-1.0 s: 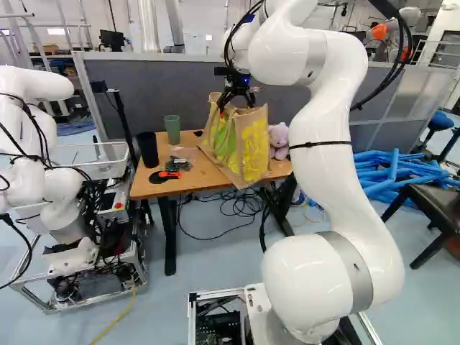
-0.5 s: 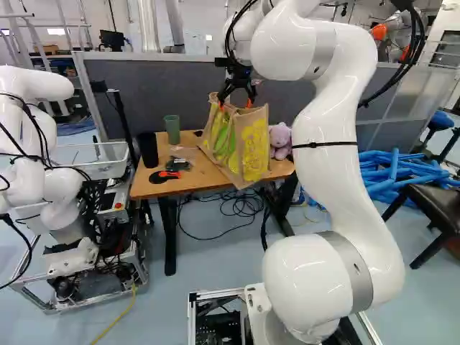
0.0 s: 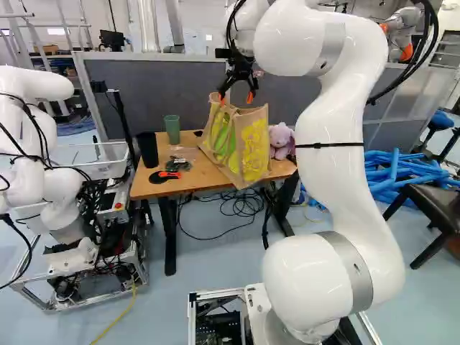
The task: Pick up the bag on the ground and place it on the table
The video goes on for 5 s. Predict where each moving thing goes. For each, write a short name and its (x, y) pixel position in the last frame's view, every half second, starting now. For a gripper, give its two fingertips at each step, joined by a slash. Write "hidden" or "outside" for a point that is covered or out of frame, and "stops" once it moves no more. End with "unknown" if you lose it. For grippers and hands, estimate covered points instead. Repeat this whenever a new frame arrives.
robot's right gripper: (223, 106)/(247, 104) (224, 100)/(249, 98) (225, 93)/(251, 92) (226, 87)/(253, 86) stops

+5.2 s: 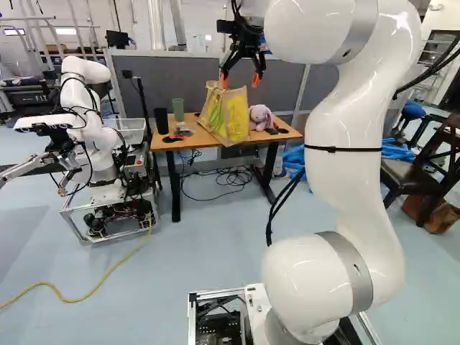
robot's right gripper: (226, 88)/(253, 87) (226, 91)/(253, 90) (226, 97)/(253, 95) (227, 104)/(253, 102) (228, 113)/(255, 110) (230, 123)/(257, 120) (232, 133)/(260, 130) (234, 141)/(263, 139) (236, 148)/(266, 146) (237, 152)/(268, 151) (238, 155)/(269, 154)

